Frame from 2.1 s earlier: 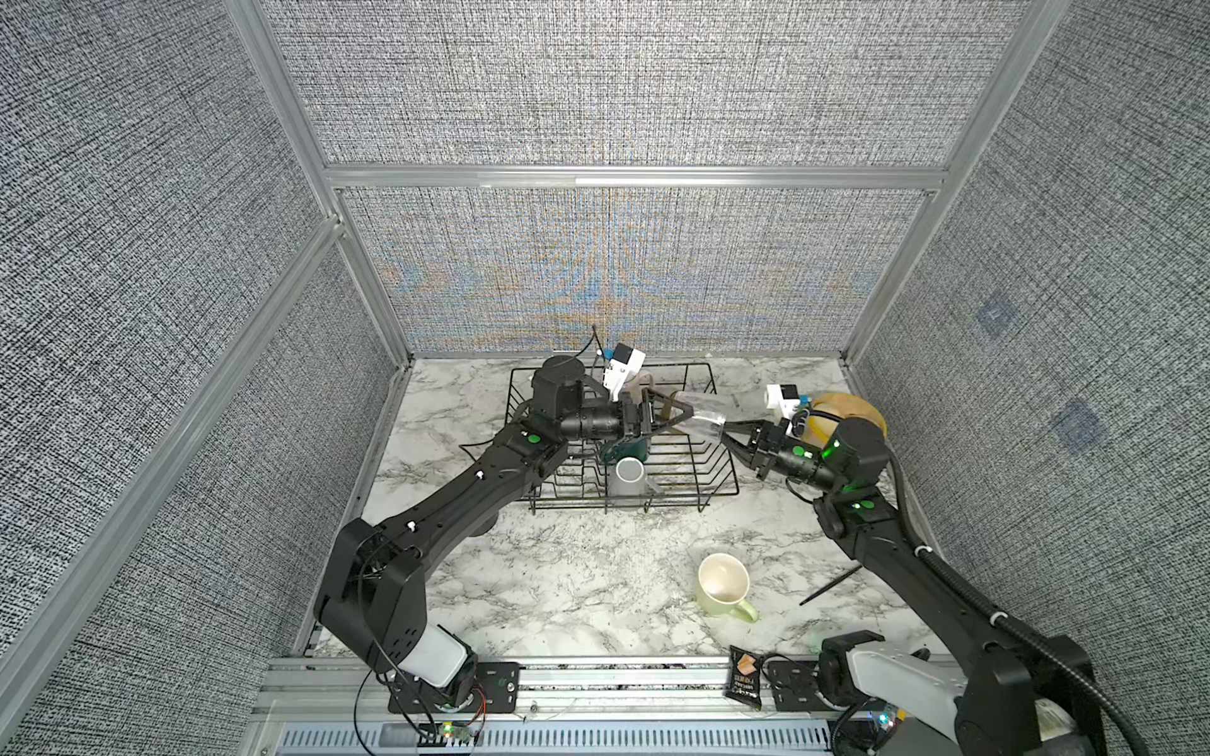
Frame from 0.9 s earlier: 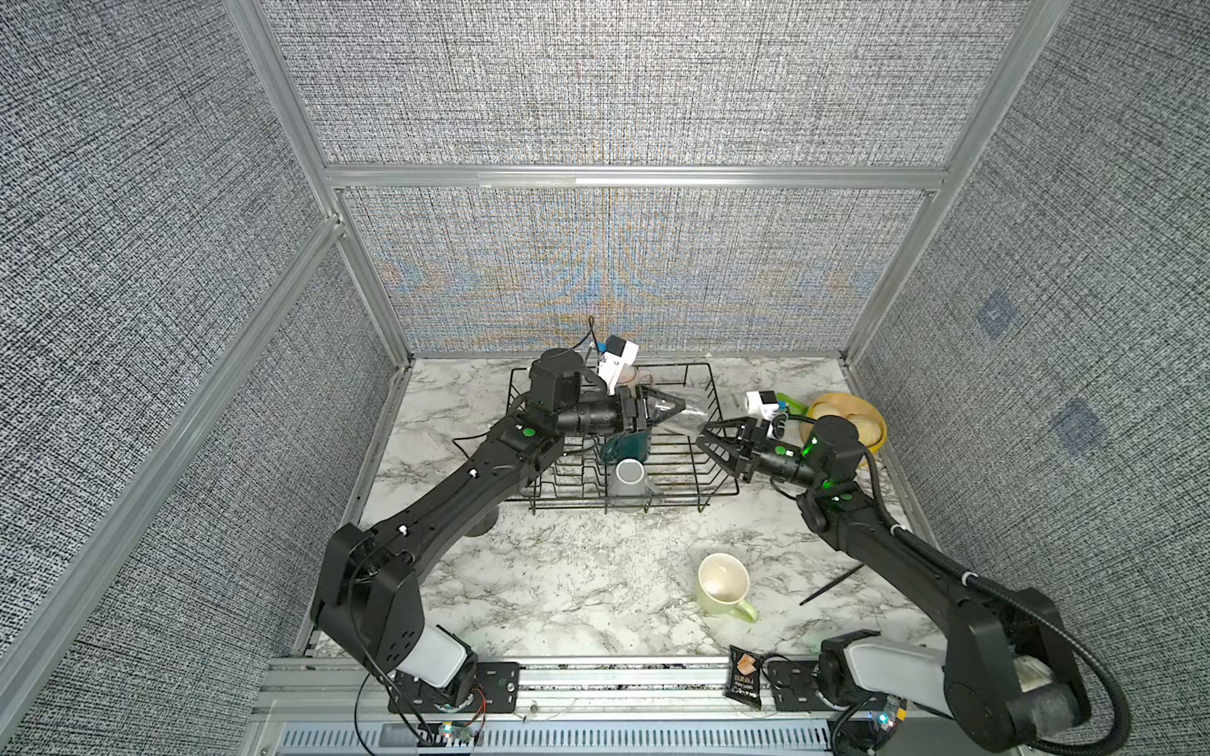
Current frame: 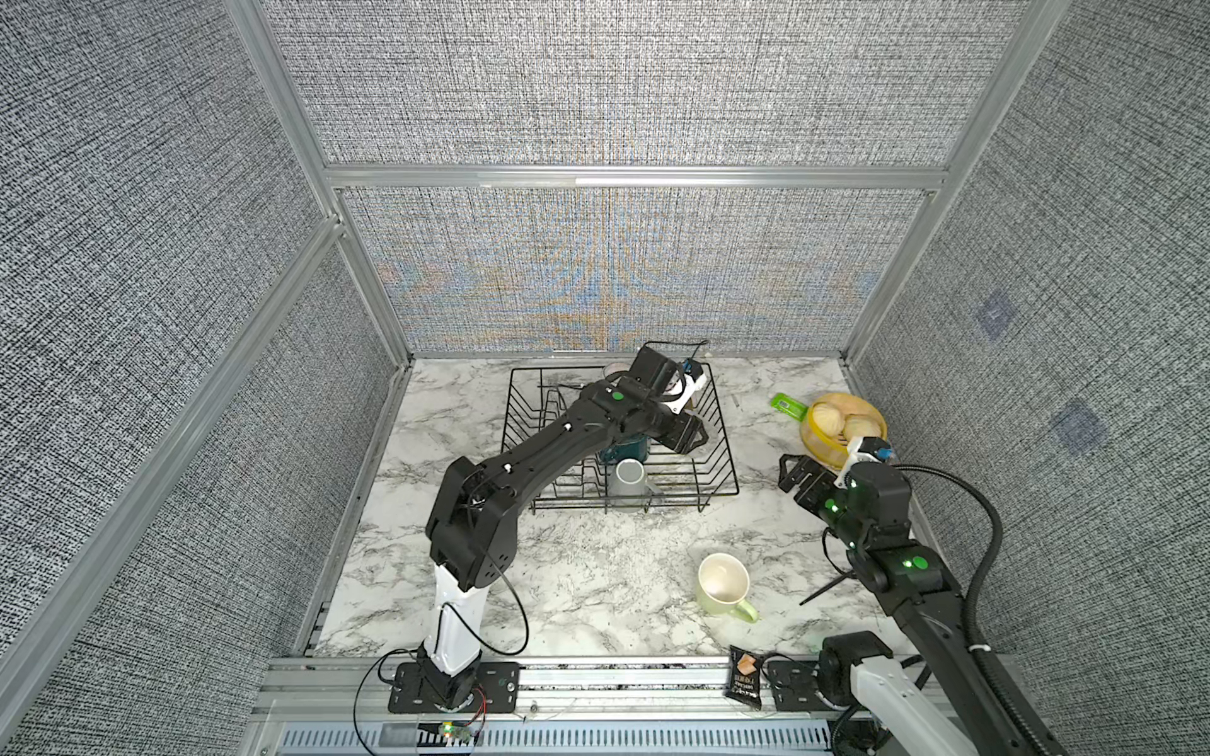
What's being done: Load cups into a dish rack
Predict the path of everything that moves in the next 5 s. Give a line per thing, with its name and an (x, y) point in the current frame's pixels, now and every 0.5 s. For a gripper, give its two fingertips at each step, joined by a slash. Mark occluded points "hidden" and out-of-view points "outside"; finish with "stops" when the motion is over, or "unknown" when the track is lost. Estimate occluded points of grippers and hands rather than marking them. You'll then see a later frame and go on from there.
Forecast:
light green mug: (724, 584) (724, 584) (724, 584) (724, 584) (724, 584) (724, 584) (724, 584) (699, 582) (652, 573) stops
robot's left gripper: (679, 424)/(704, 438) (672, 428)/(694, 445) (670, 428)/(691, 447) (668, 428)/(690, 449) (665, 424)/(691, 447) (666, 407)/(693, 430) (644, 394)/(678, 413) (599, 411)/(638, 427) (566, 429)/(608, 446) (590, 490)/(624, 510) (616, 535)/(642, 550)
robot's right gripper: (783, 457)/(822, 483) (788, 453)/(829, 477) (786, 453)/(827, 476) (791, 457)/(836, 476) (786, 462)/(830, 481) (758, 472)/(802, 479) (736, 538)/(761, 543) (717, 577)/(730, 578) (665, 557)/(671, 556) (658, 544)/(680, 538) (718, 528)/(754, 523)

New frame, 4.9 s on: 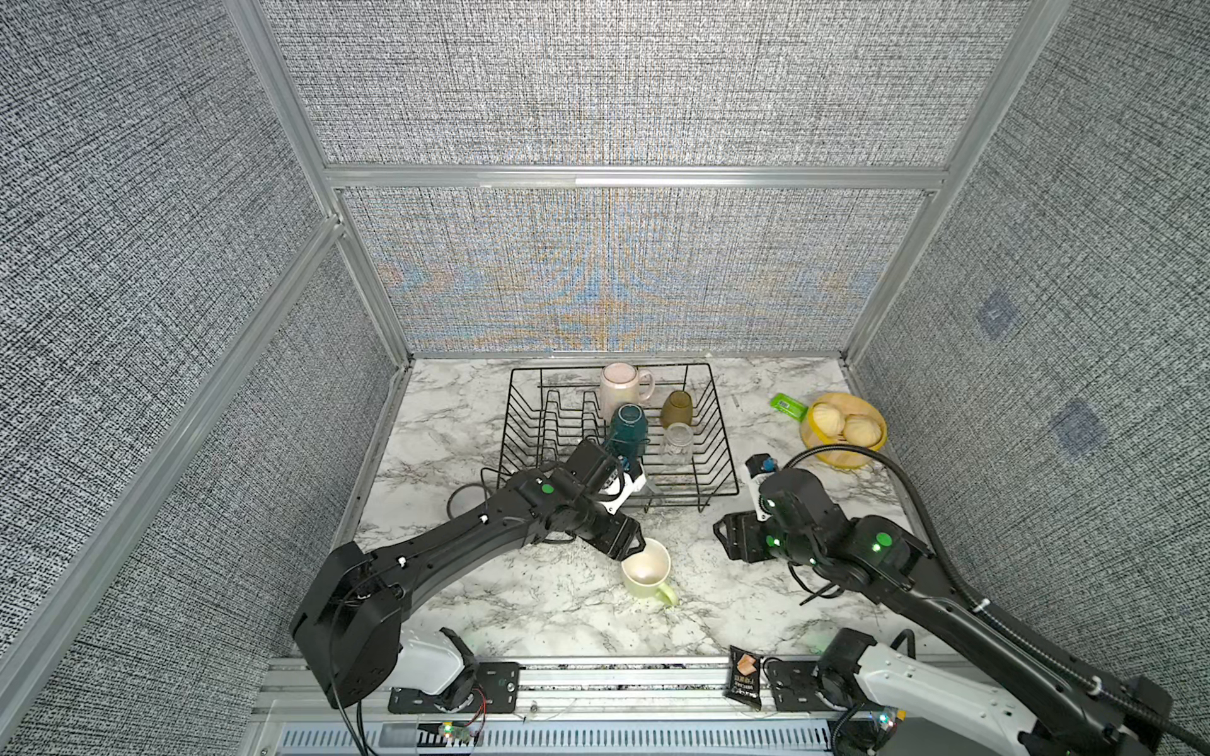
light green mug: (648, 573) (645, 569) (648, 545) (663, 499) (684, 472) (684, 461) (689, 452) (693, 450) (693, 456) (685, 453) (681, 459)
robot's left gripper: (617, 531)/(642, 547) (625, 550)/(633, 554) (626, 530)/(629, 532) (636, 481)/(639, 482) (657, 457)/(660, 458) (660, 449)/(663, 451) (661, 444)/(670, 448) (654, 446)/(671, 453) (641, 447)/(661, 454) (619, 442)/(641, 449) (597, 447)/(621, 454)
robot's right gripper: (714, 528)/(750, 522) (715, 515)/(751, 514) (709, 499)/(750, 502) (684, 471)/(702, 508) (678, 443)/(677, 487) (681, 432)/(673, 473) (684, 422)/(684, 452) (685, 429)/(700, 450) (677, 447)/(704, 446) (665, 455)/(687, 436) (663, 470)/(680, 444)

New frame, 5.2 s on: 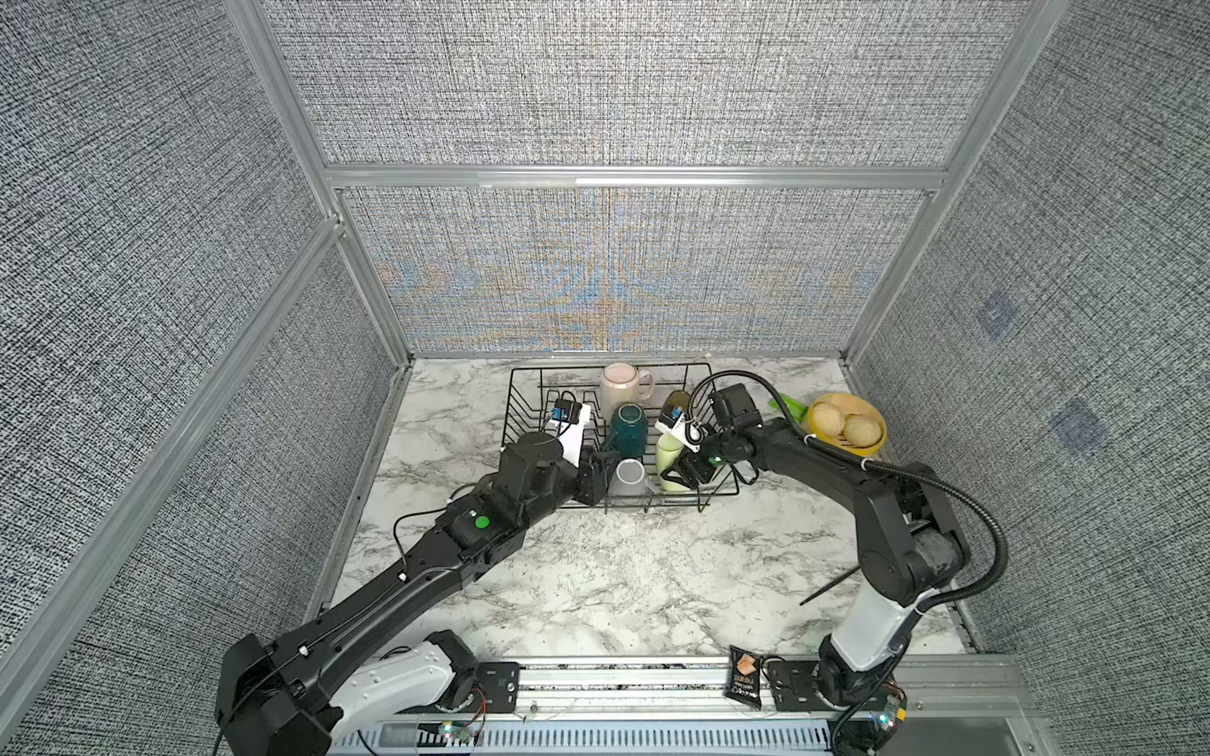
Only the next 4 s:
robot's left gripper: (593, 449)/(618, 455) (590, 449)/(616, 456) (556, 443)/(599, 448) (466, 441)/(522, 429) (421, 473)/(474, 457) (417, 493)/(468, 482) (436, 463)/(484, 459) stops
robot's right gripper: (663, 474)/(679, 448) (668, 479)/(683, 449) (667, 471)/(686, 438) (685, 459)/(712, 427) (777, 456)/(826, 458) (781, 491)/(831, 499) (761, 471)/(807, 471) (767, 455)/(815, 458) (767, 455)/(814, 458)

